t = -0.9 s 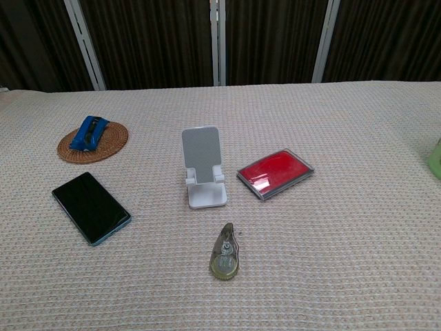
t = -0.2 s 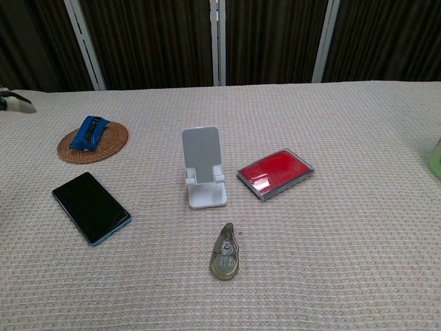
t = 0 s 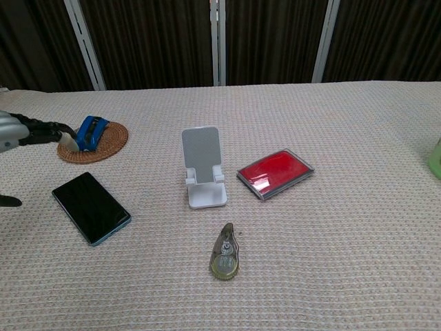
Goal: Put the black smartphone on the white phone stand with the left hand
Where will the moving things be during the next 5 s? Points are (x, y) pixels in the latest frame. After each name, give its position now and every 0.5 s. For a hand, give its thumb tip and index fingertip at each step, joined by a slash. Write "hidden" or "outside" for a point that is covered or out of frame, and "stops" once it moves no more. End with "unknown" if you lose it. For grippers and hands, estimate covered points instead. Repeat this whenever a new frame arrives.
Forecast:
black smartphone: (91, 208) (91, 208) (83, 211) (78, 198) (87, 151) (135, 107) (179, 115) (192, 124) (196, 130) stops
silver left robot hand: (20, 203)/(74, 134) (57, 229)/(95, 169) (68, 232)/(90, 177) (66, 224)/(87, 166) (74, 175)/(93, 114) (116, 128)/(144, 67) (156, 127)/(198, 85) (170, 134)/(215, 99) (174, 139)/(221, 106) (171, 139)/(237, 95) (113, 103)/(159, 18)

